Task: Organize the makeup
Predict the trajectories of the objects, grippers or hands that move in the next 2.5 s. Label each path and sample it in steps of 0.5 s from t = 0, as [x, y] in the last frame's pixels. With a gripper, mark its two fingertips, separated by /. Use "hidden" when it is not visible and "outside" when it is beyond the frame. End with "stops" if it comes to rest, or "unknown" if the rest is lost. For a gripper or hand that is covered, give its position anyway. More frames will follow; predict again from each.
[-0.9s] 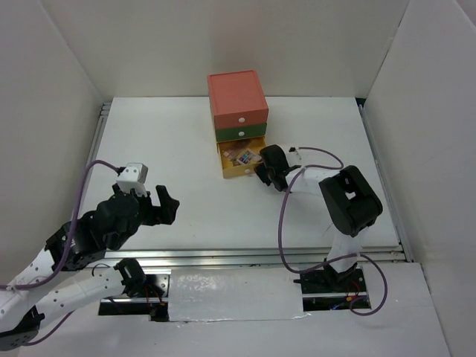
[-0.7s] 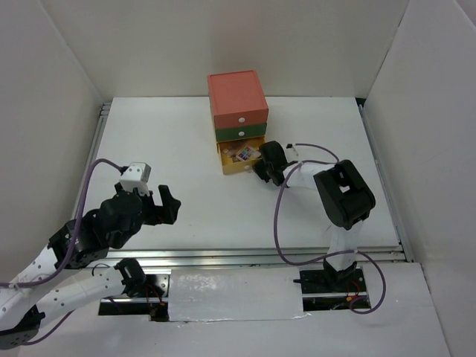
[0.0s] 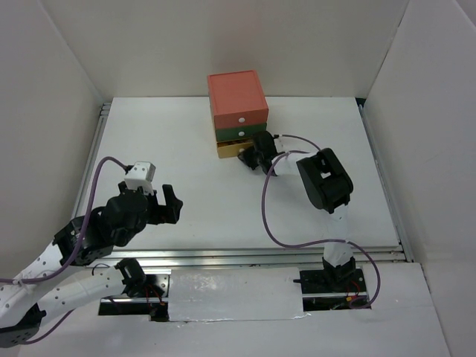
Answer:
robot's right gripper: [241, 155]/[241, 155] [251, 156]/[251, 156] [247, 146]/[247, 146] [242, 146]/[242, 146] [238, 145]/[238, 145] [253, 144]/[265, 161]

